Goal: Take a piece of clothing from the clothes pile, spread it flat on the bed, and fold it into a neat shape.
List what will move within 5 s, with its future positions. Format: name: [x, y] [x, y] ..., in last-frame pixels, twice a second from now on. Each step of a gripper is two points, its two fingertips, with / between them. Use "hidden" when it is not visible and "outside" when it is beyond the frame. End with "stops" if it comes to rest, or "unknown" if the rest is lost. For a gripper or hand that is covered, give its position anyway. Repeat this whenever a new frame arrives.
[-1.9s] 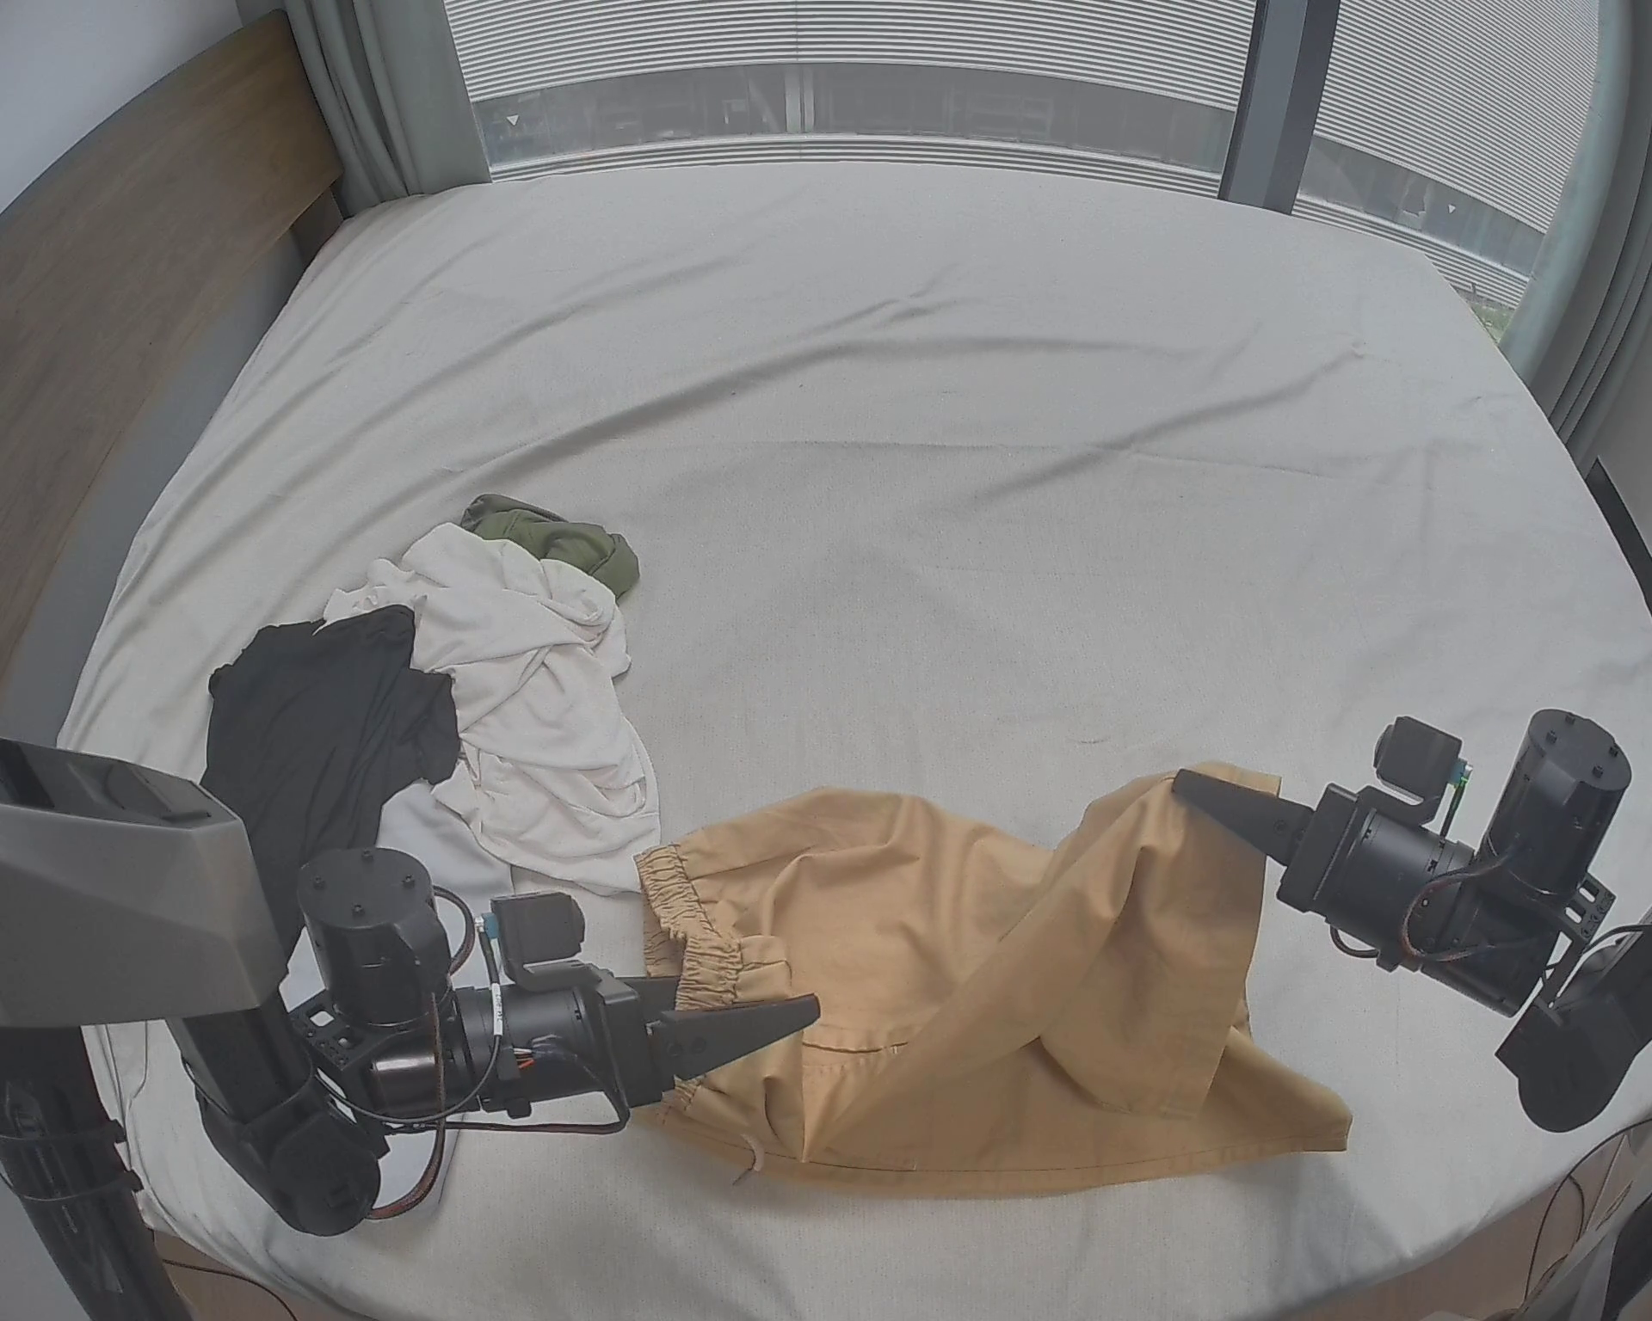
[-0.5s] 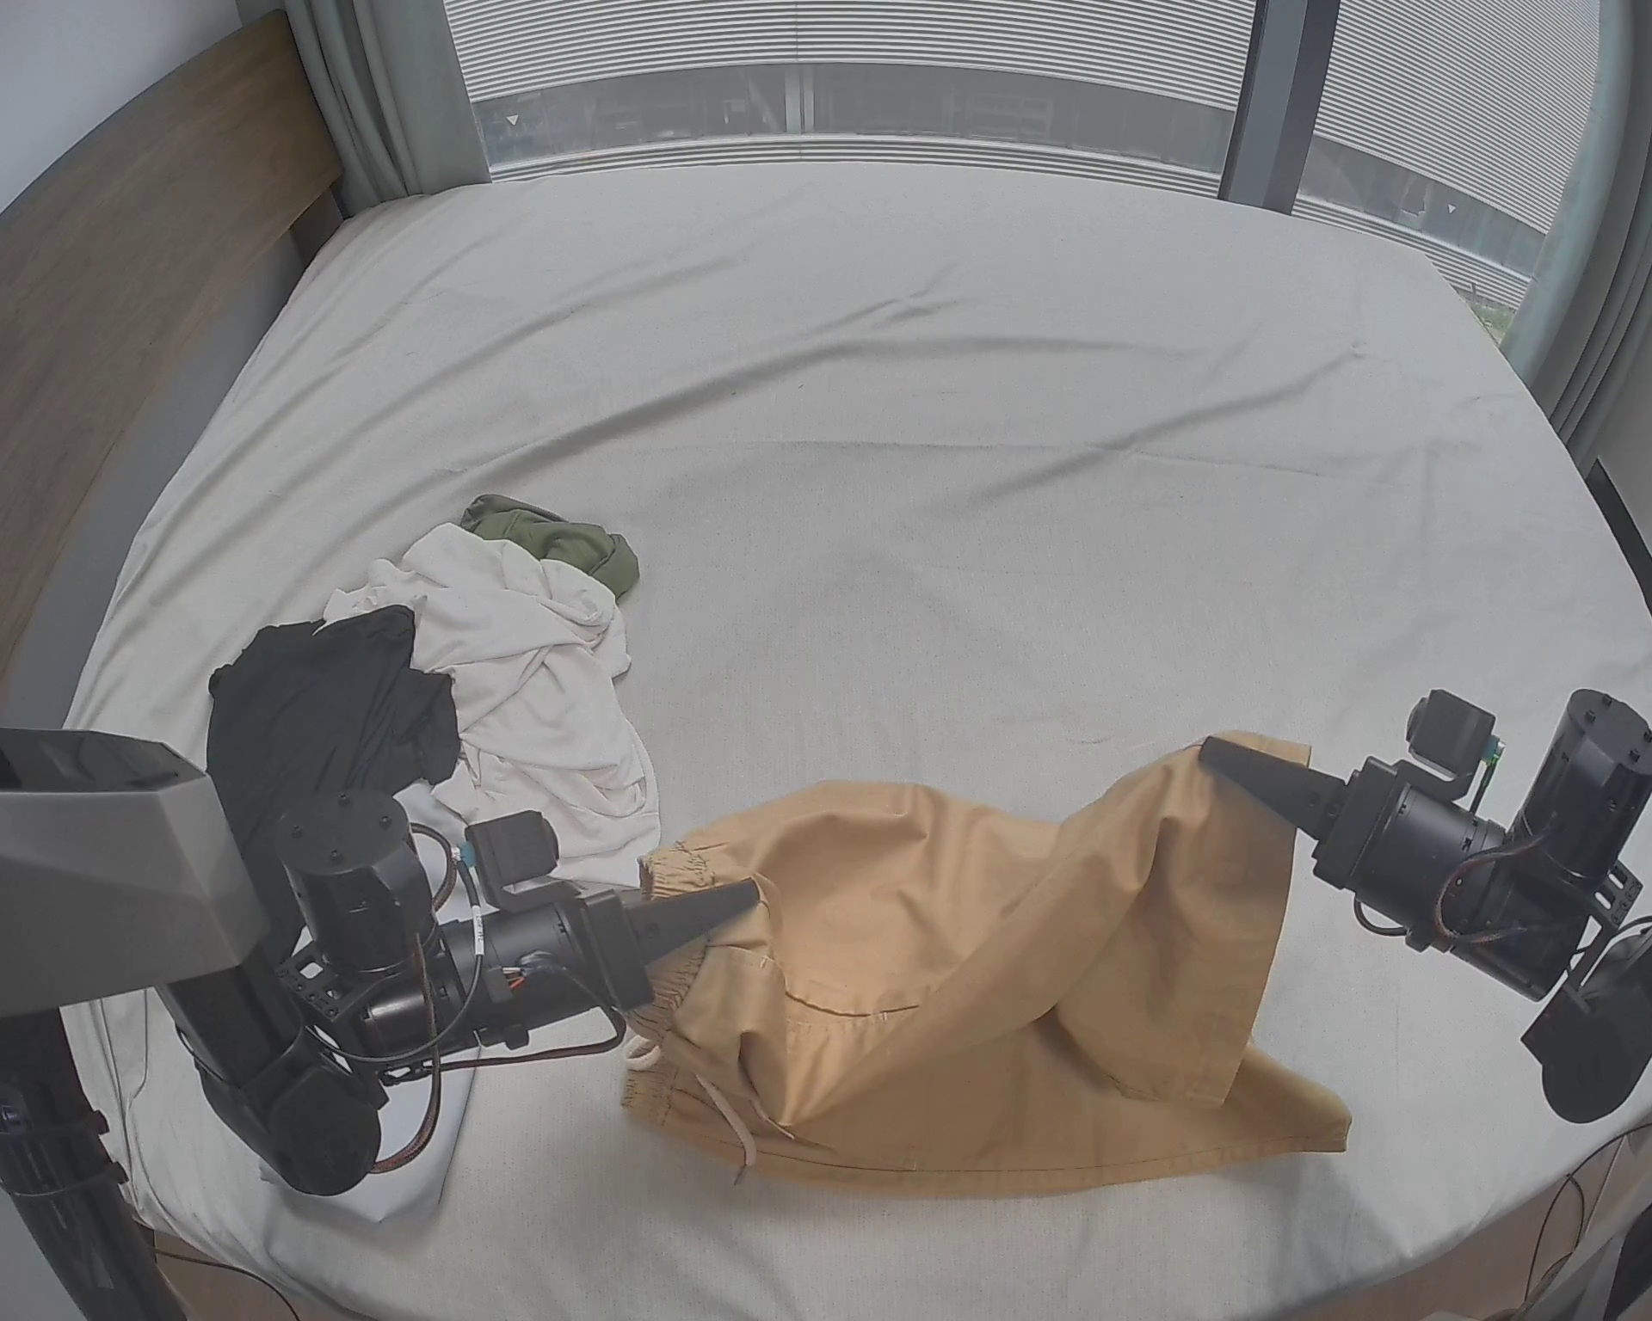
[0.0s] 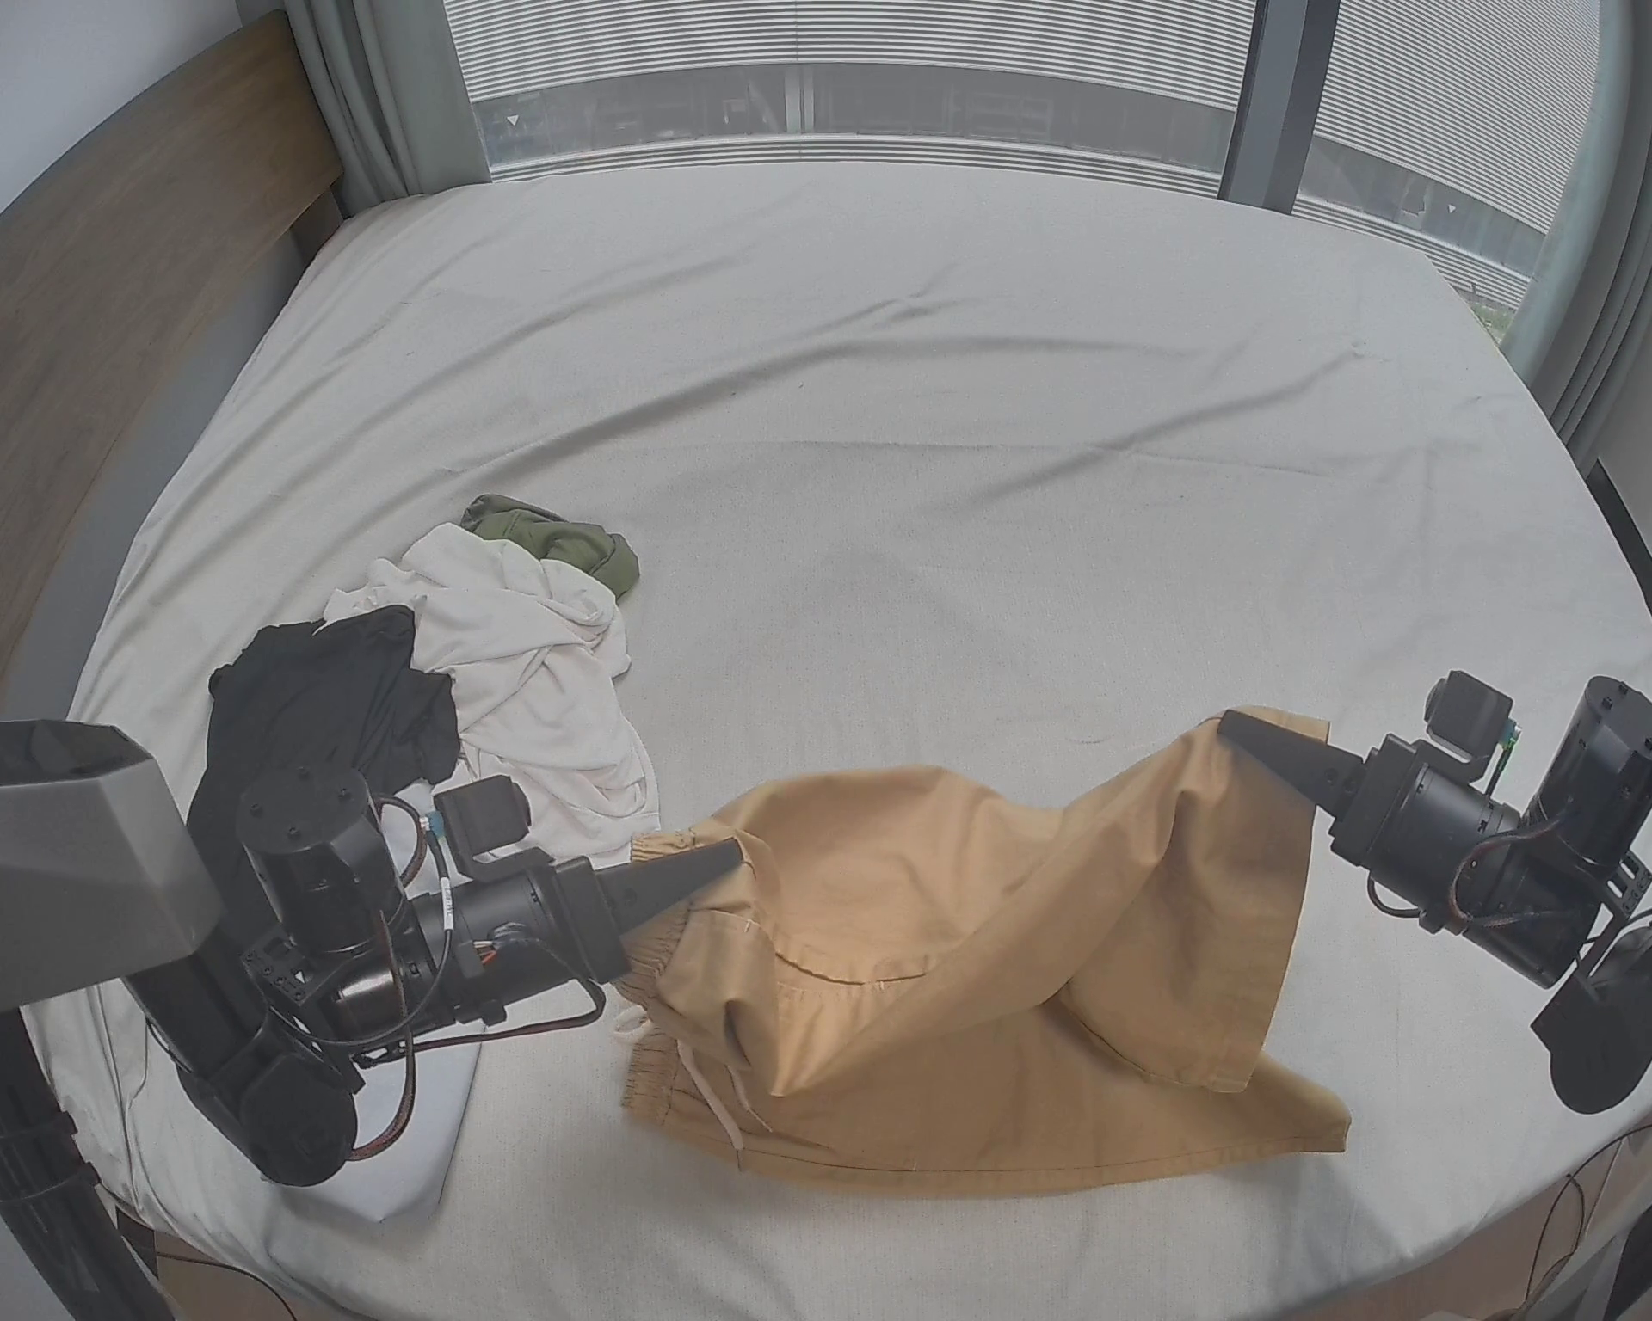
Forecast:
tan drawstring shorts: [986, 980] [993, 955] [996, 931] [994, 912] [994, 893] [989, 877] [983, 862] [976, 854] [971, 852] [968, 846] [968, 833]
robot's left gripper: [728, 847]/[732, 847] [710, 822]/[714, 823] [679, 796]/[683, 797] [646, 746]/[649, 747] [607, 716]/[610, 717] [587, 683]/[590, 683] [571, 646]/[574, 646] [559, 625]/[562, 625] [545, 621]/[548, 621] [543, 623]/[546, 623] [554, 597]/[557, 597]
robot's right gripper: [1233, 708]/[1236, 710] [1304, 640]/[1305, 642] [1345, 599]/[1346, 601] [1359, 588]/[1360, 590] [1388, 565]/[1389, 568] [1419, 544]/[1419, 547] [1429, 541]/[1430, 544] [1434, 546]/[1435, 548] [1434, 545]/[1434, 548] [1430, 548]/[1431, 550] [1424, 532]/[1424, 535]

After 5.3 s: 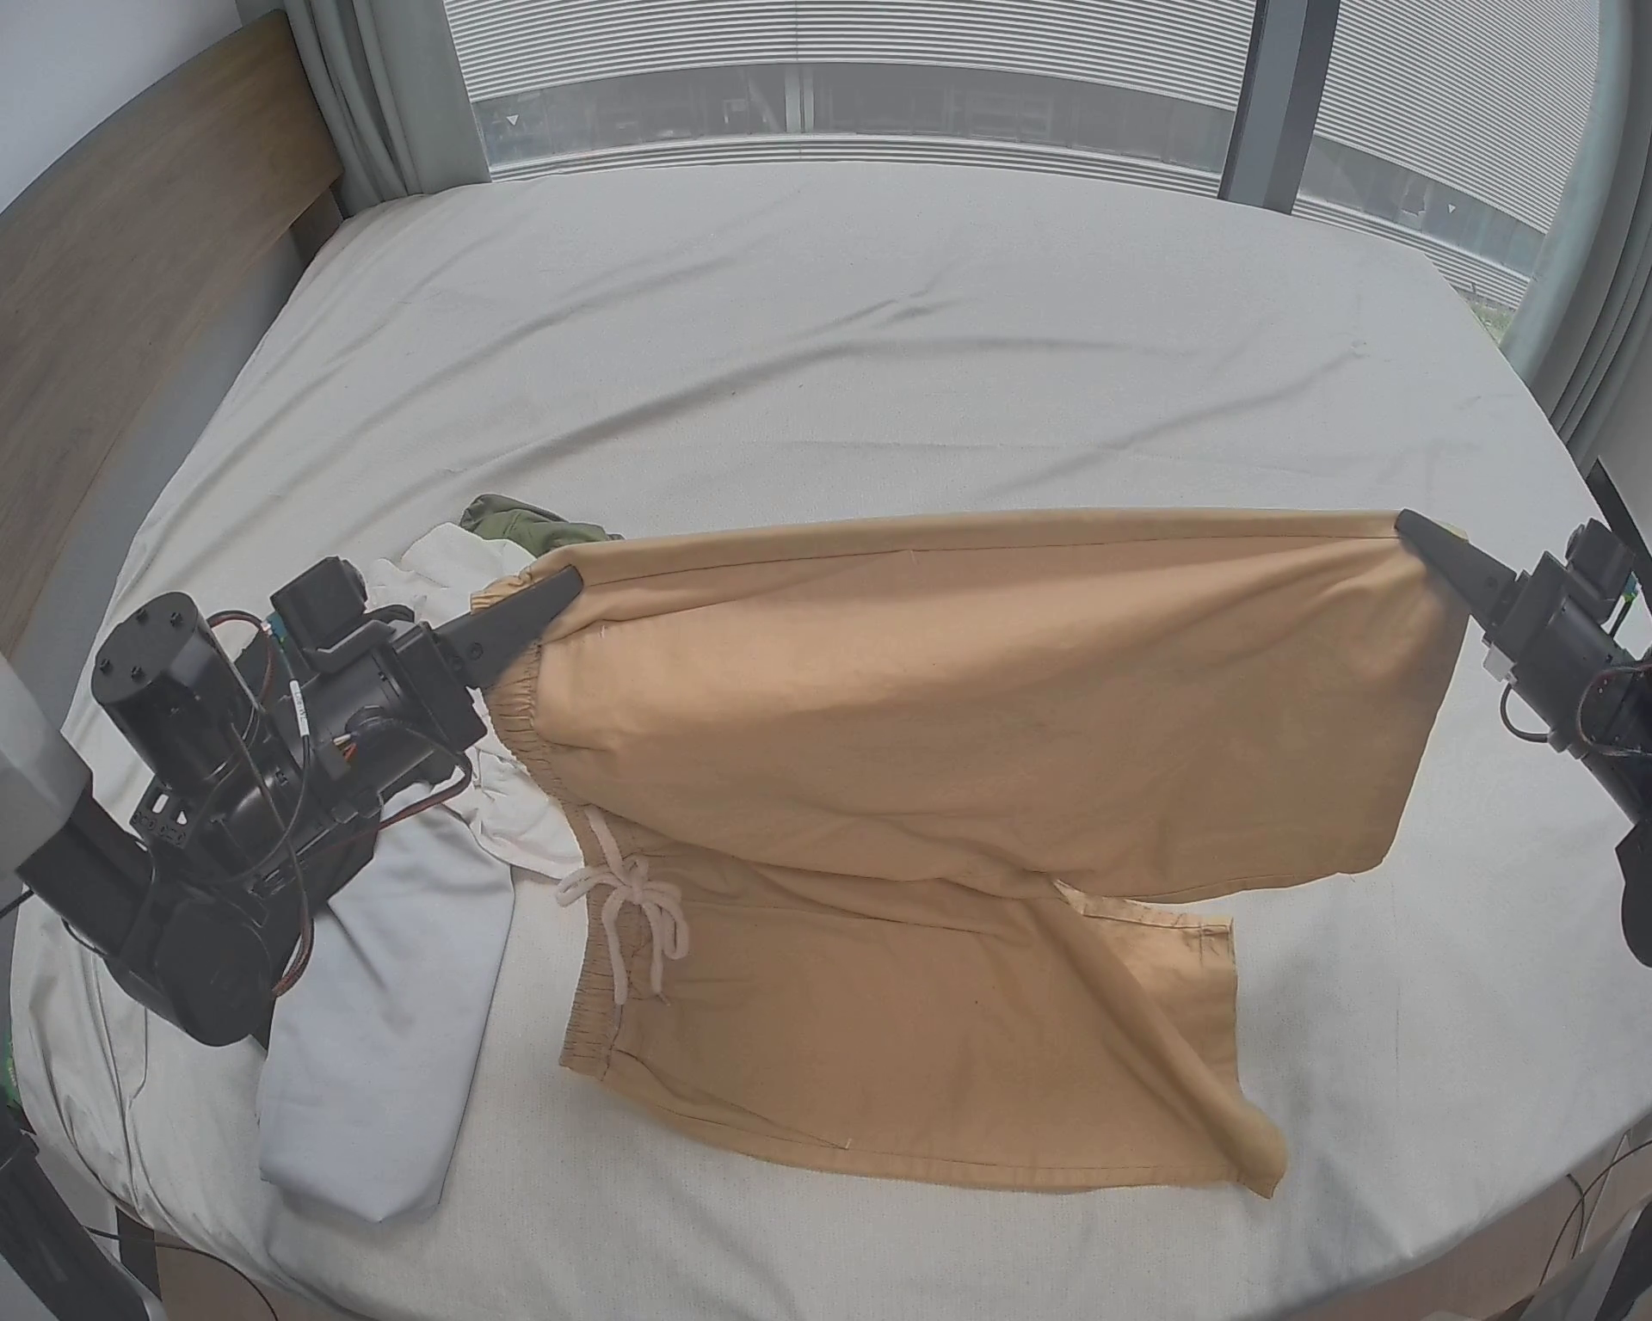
tan drawstring shorts: [968, 826] [965, 818] [965, 813] [970, 817] [971, 824] [962, 836] [951, 849] [942, 859] stops
robot's left gripper: [562, 575]/[566, 574] [581, 549]/[585, 548] [608, 545]/[611, 544] [635, 538]/[639, 537] [650, 547]/[654, 546] [656, 553]/[661, 552] [644, 554]/[705, 527] [638, 579]/[712, 534] [550, 701]/[620, 663] [498, 778]/[559, 761] [506, 847]/[585, 879]
robot's right gripper: [1405, 510]/[1406, 513] [1373, 503]/[1374, 506] [1340, 504]/[1342, 507] [1326, 518]/[1328, 520] [1312, 521]/[1313, 523] [1300, 531]/[1302, 533] [1281, 516]/[1310, 550] [1276, 629]/[1316, 650] [1290, 648]/[1331, 665] [1275, 725]/[1314, 731] [1269, 765]/[1312, 766]

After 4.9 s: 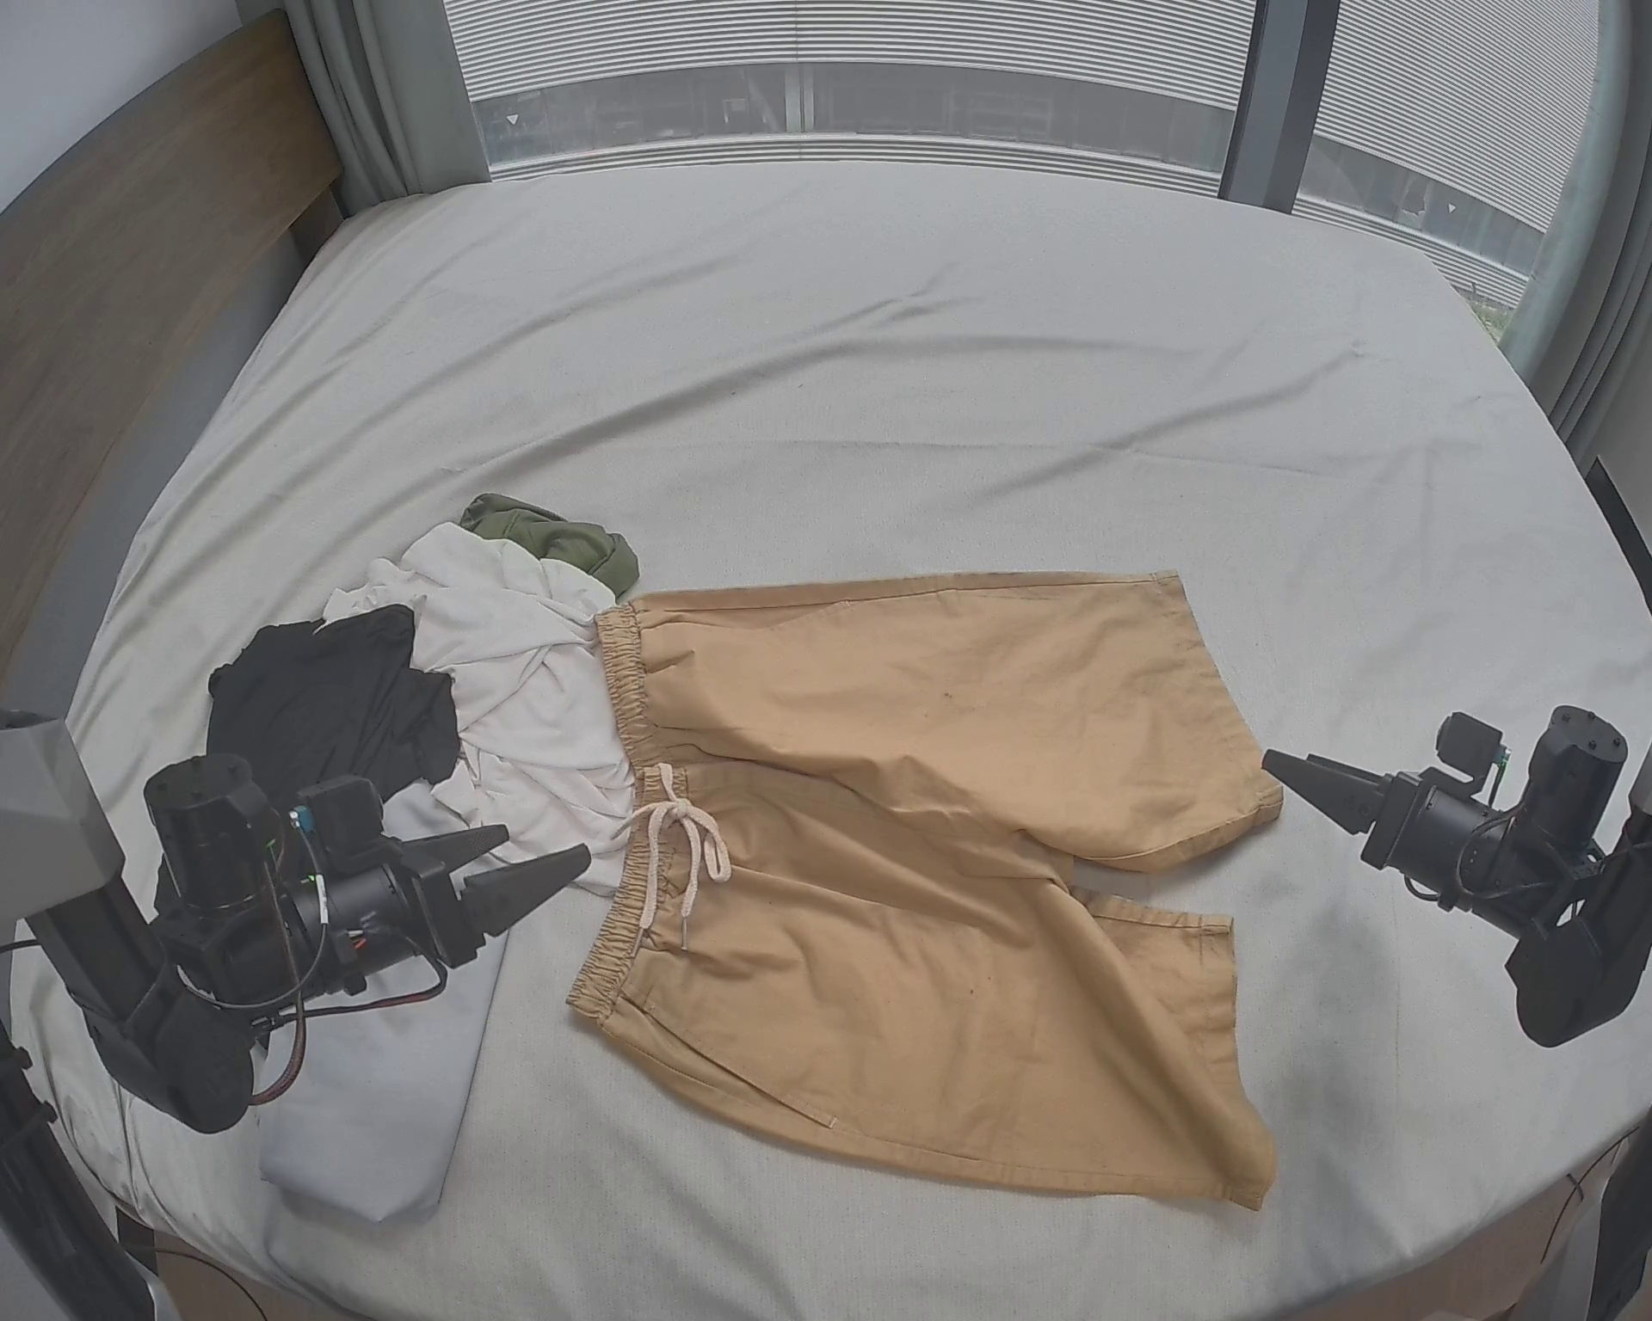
robot's left gripper: [505, 834]/[583, 861] [517, 889]/[595, 928] [525, 906]/[604, 946] [527, 912]/[606, 955] [529, 916]/[608, 960] [529, 916]/[608, 964] [529, 927]/[609, 975] [529, 931]/[608, 979] [538, 961]/[618, 1010] [539, 981]/[618, 1029] [562, 1016]/[642, 1063]
robot's right gripper: [1271, 755]/[1313, 757] [1256, 801]/[1302, 801] [1233, 852]/[1283, 849] [1192, 924]/[1245, 912] [1170, 940]/[1225, 925] [1189, 937]/[1194, 936] [1236, 888]/[1239, 887] [1279, 846]/[1282, 845] [1286, 843]/[1289, 842] [1279, 803]/[1336, 799] [1280, 795]/[1336, 791]

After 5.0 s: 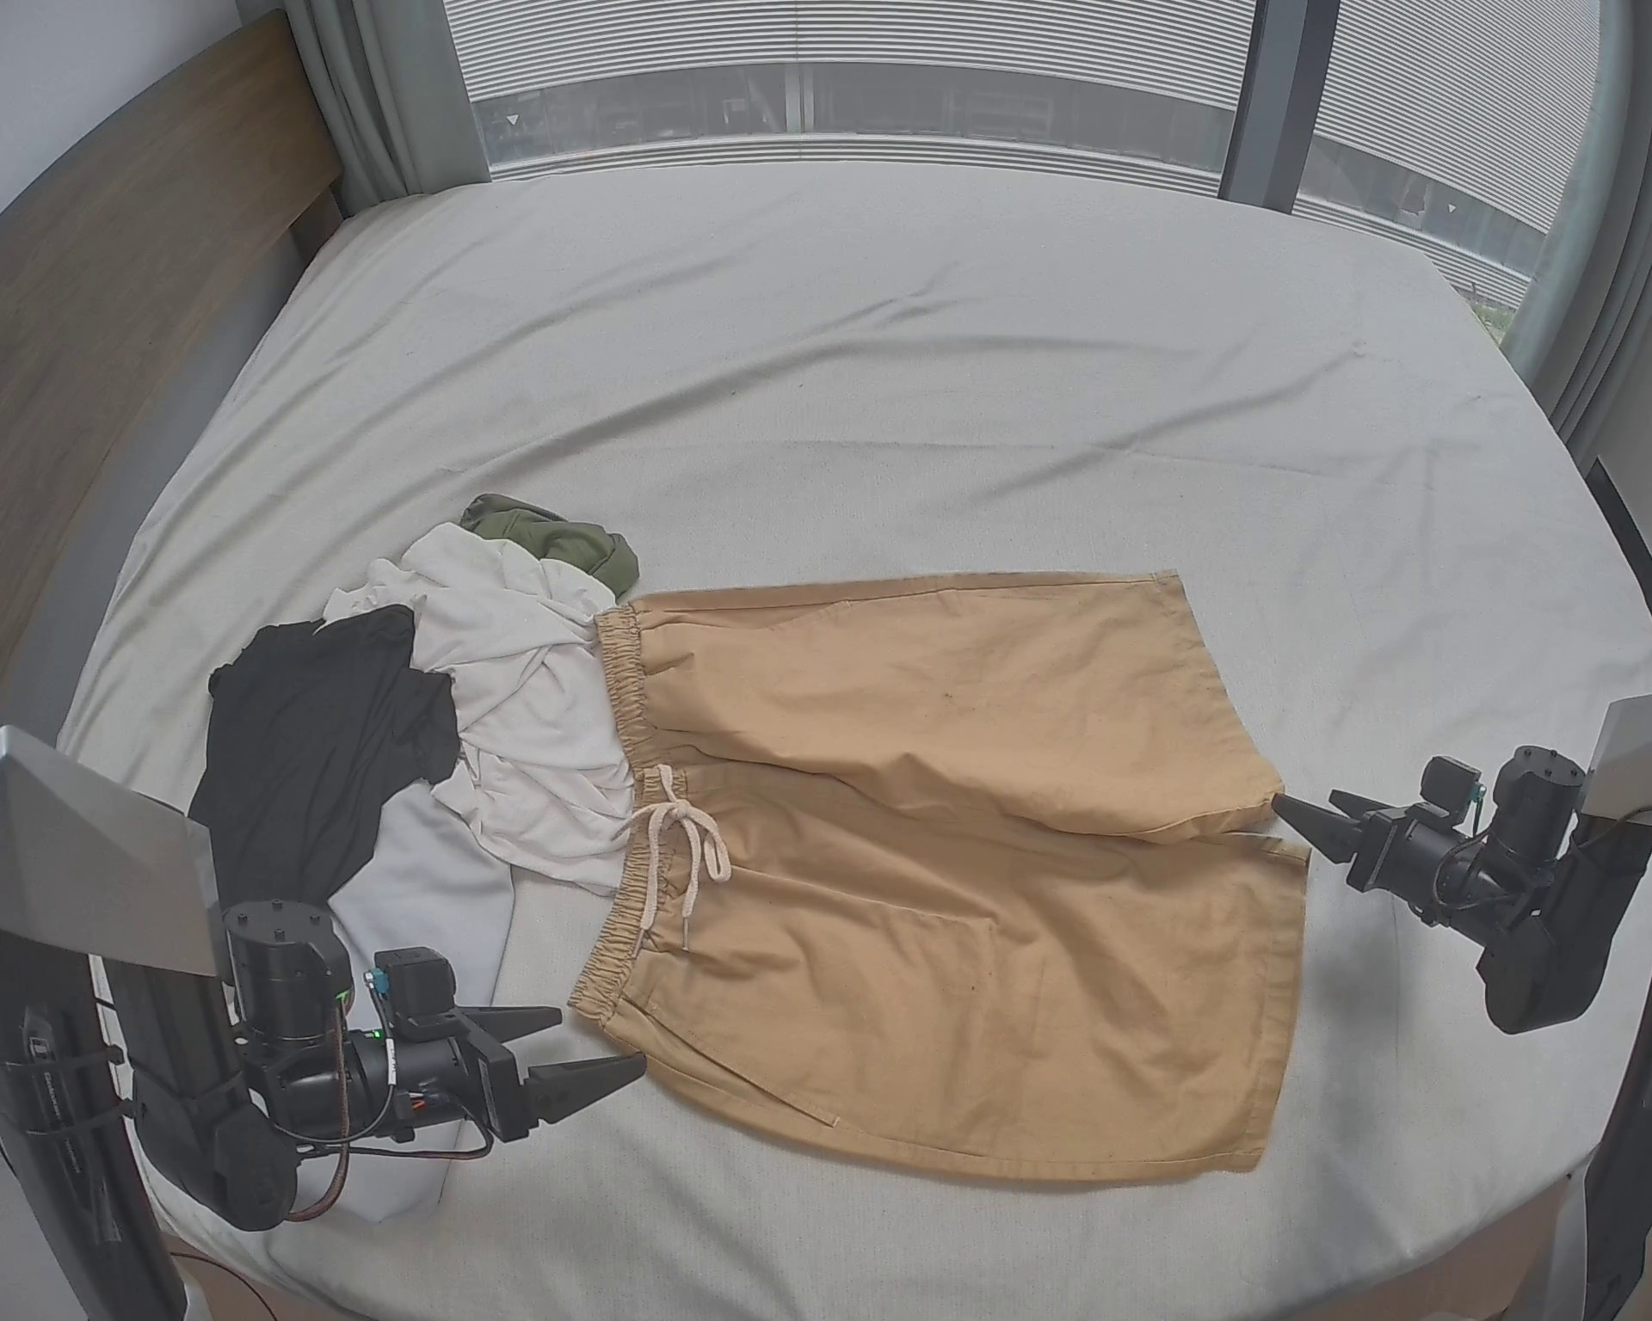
robot's left gripper: [562, 1016]/[642, 1063] [575, 1010]/[657, 1049] [602, 1001]/[641, 1017] [616, 1001]/[622, 1004] [621, 1006]/[627, 1009] [623, 1008]/[629, 1011] [623, 1007]/[629, 1009] [625, 1007]/[631, 1010] [626, 1006]/[632, 1009] [625, 1017]/[632, 1020] [597, 1099]/[603, 1102]
robot's right gripper: [1280, 795]/[1336, 791] [1278, 793]/[1335, 789] [1274, 797]/[1331, 791] [1260, 852]/[1320, 838] [1240, 929]/[1301, 908] [1244, 1032]/[1308, 1011] [1211, 1128]/[1277, 1105] [1205, 1153]/[1275, 1133] [1205, 1151]/[1243, 1141] [1225, 1161]/[1230, 1160] [1243, 1166]/[1247, 1164]

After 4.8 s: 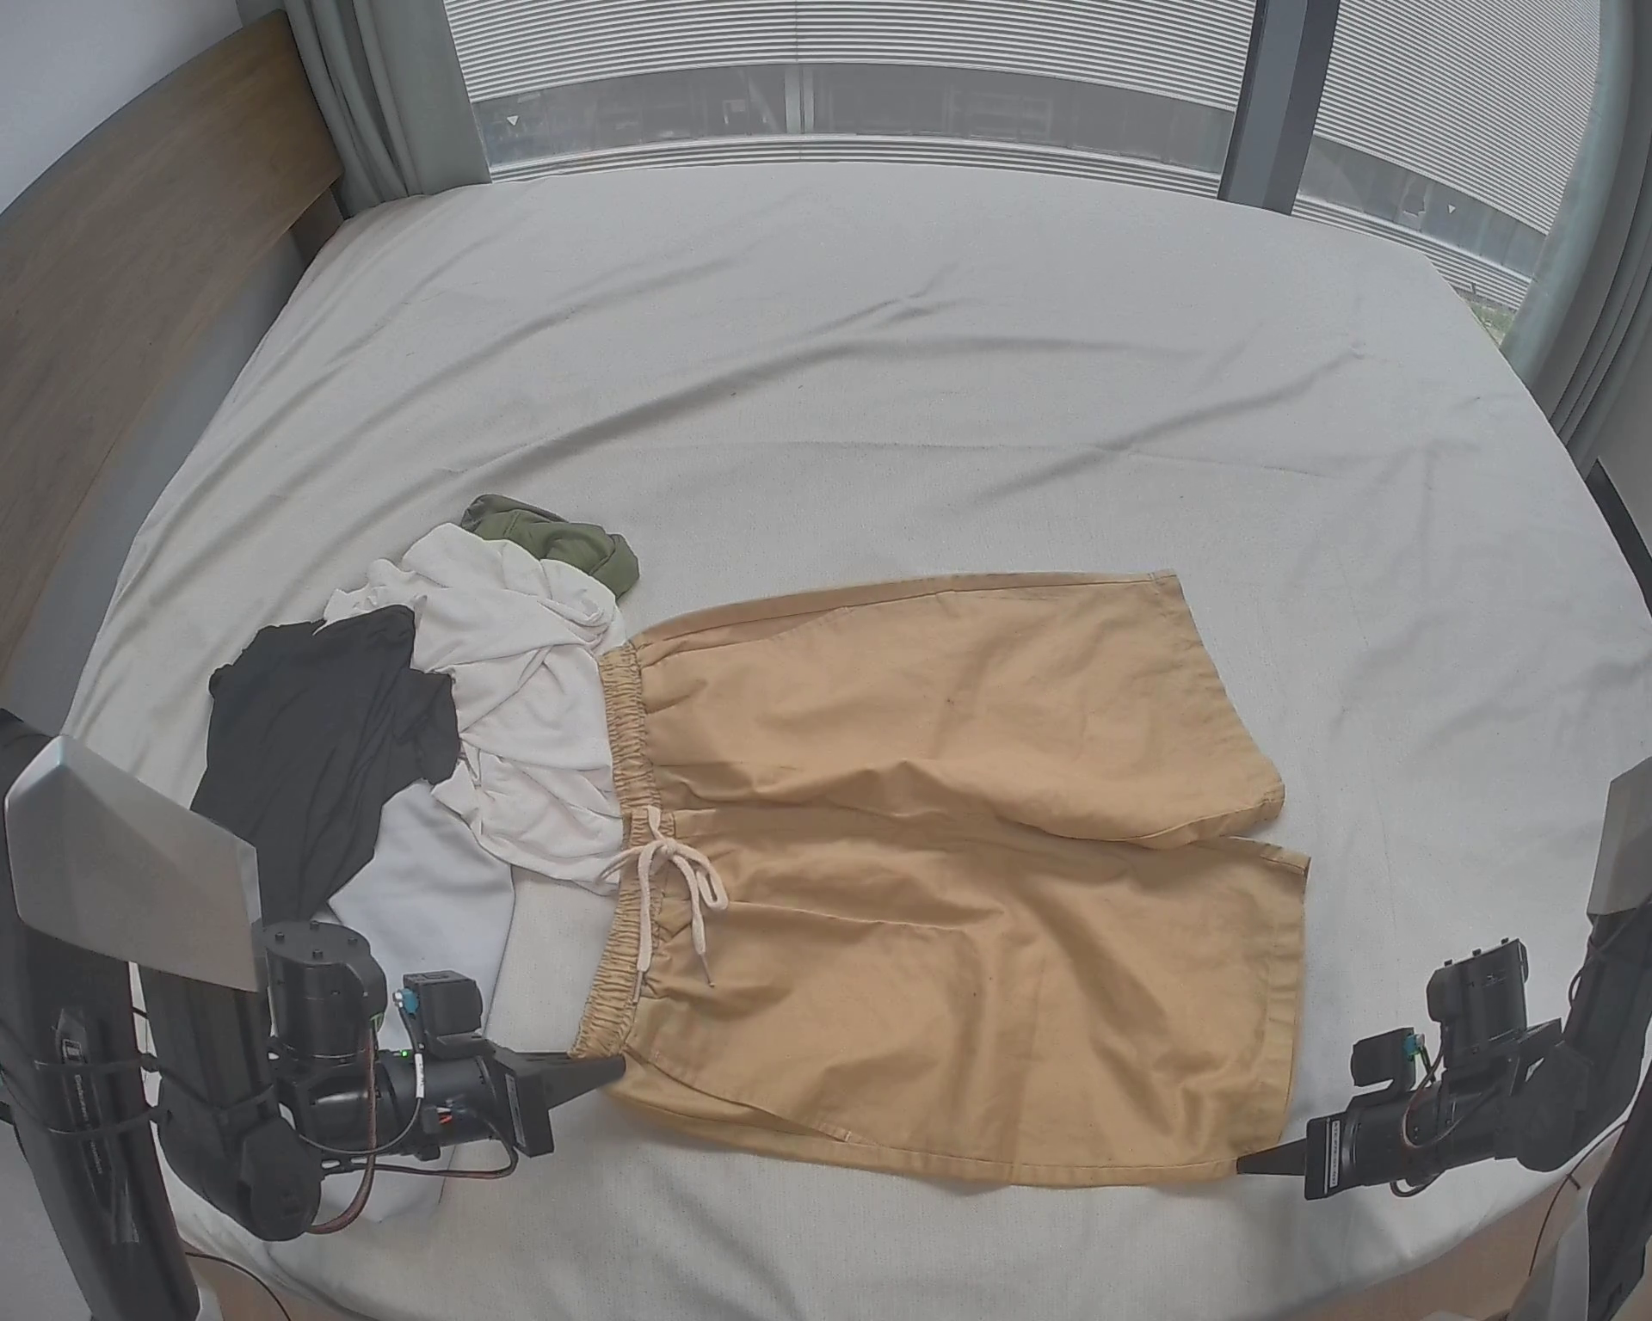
tan drawstring shorts: [955, 880] [953, 900] [951, 927] [948, 955] [941, 955] [927, 923] [930, 883] [950, 844] [961, 821] [961, 808] [956, 799]
robot's left gripper: [611, 1069]/[617, 1072] [591, 1105]/[598, 1108] [593, 1175]/[600, 1178] [581, 1220]/[587, 1224] [578, 1176]/[584, 1180] [576, 1038]/[581, 1042] [573, 1020]/[578, 1023] [580, 951]/[585, 953] [589, 940]/[594, 942] [577, 911]/[583, 912] [582, 908]/[588, 908]
robot's right gripper: [1243, 1158]/[1247, 1157] [1242, 1191]/[1247, 1190] [1247, 1206]/[1251, 1204] [1258, 1249]/[1263, 1247] [1259, 1179]/[1264, 1177] [1256, 1051]/[1259, 1049] [1275, 913]/[1278, 912] [1305, 817]/[1307, 817] [1315, 730]/[1318, 730] [1307, 666]/[1310, 667] [1295, 627]/[1298, 628]

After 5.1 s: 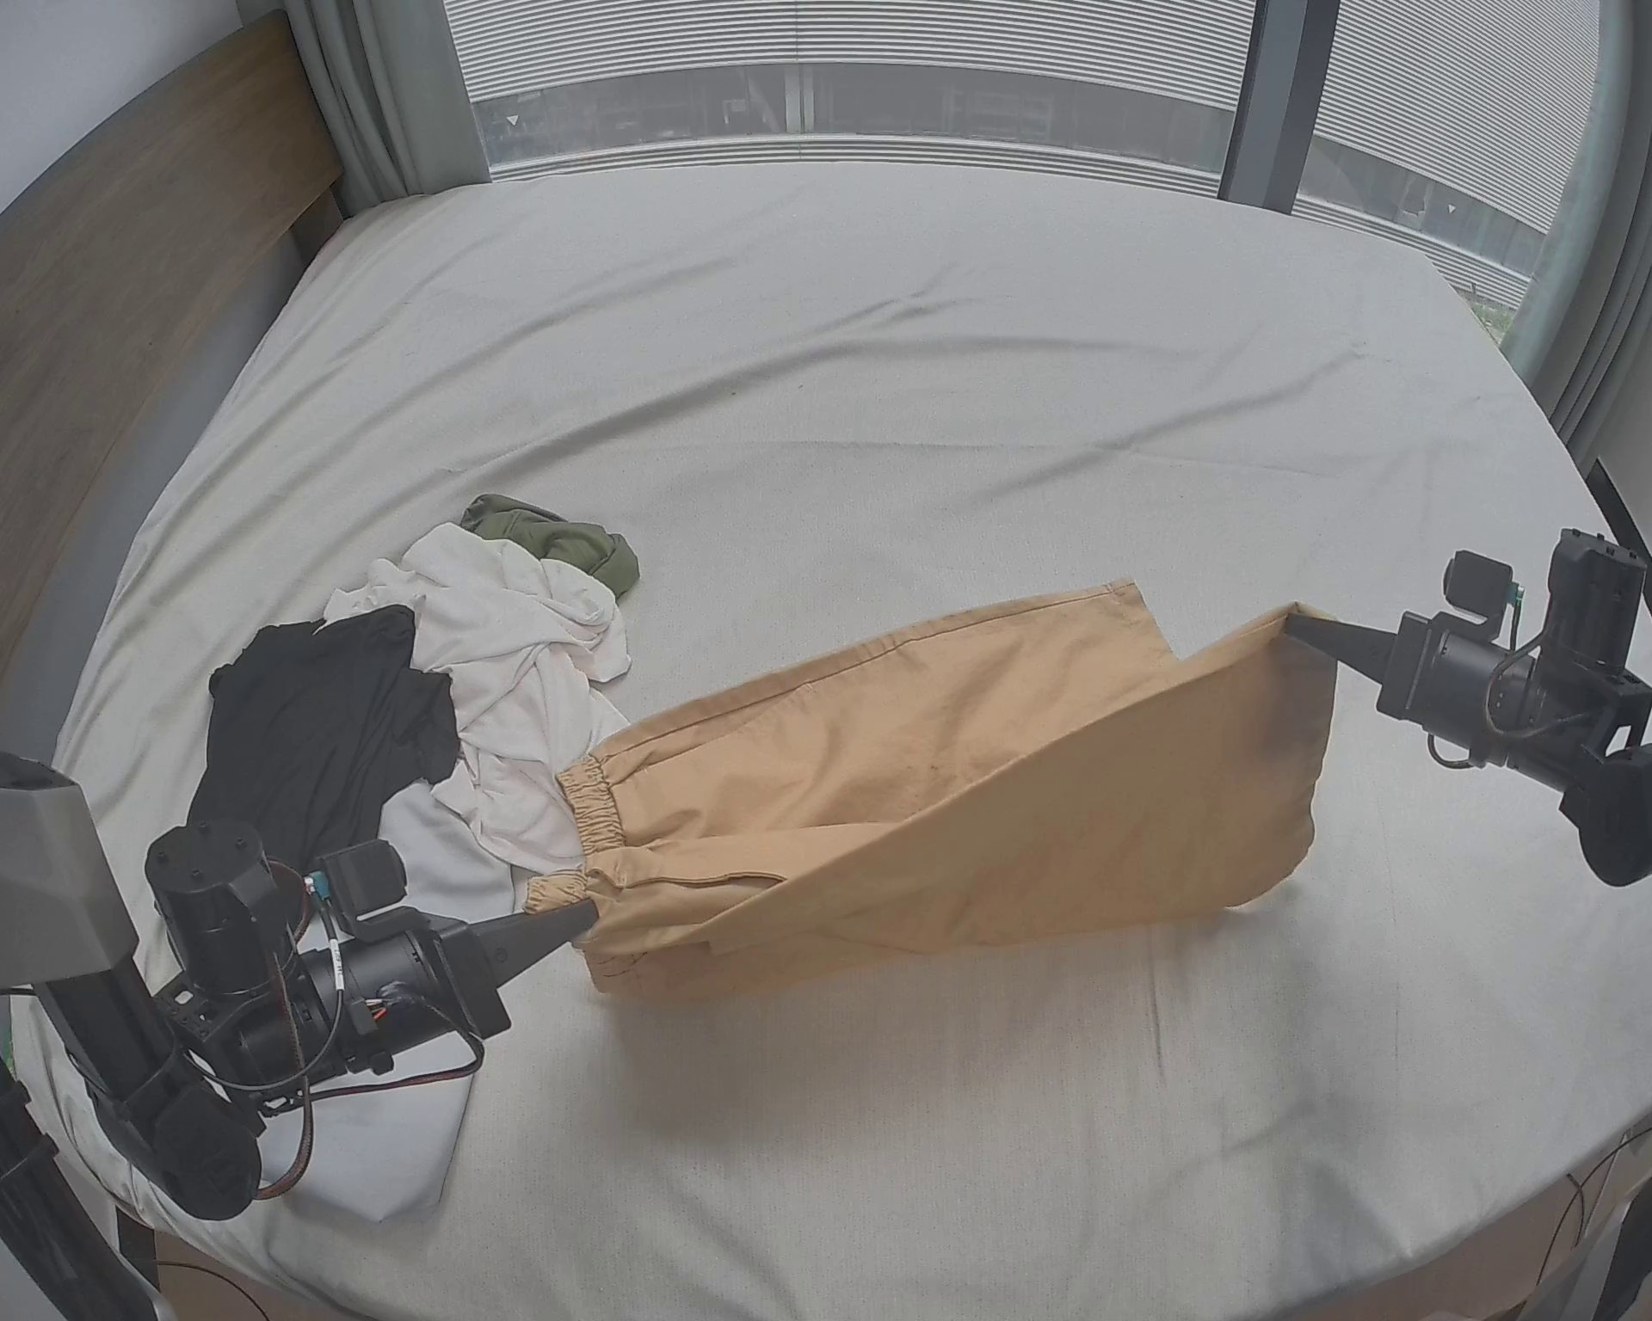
tan drawstring shorts: [955, 797] [947, 792] [939, 790] [934, 787] [929, 784] stops
robot's left gripper: [584, 907]/[590, 908] [580, 889]/[586, 889] [578, 869]/[584, 868] [576, 836]/[582, 834] [580, 810]/[587, 808] [584, 808]/[596, 803] [526, 770]/[601, 723] [550, 799]/[620, 767] [532, 853]/[623, 876] stops
robot's right gripper: [1294, 608]/[1297, 610] [1269, 578]/[1272, 580] [1245, 564]/[1248, 565] [1218, 564]/[1222, 566] [1194, 558]/[1198, 559] [1175, 554]/[1200, 562] [1156, 554]/[1223, 576] [1209, 717]/[1275, 741] [1240, 802]/[1300, 827] [1212, 848]/[1274, 874] [1179, 823]/[1235, 856]

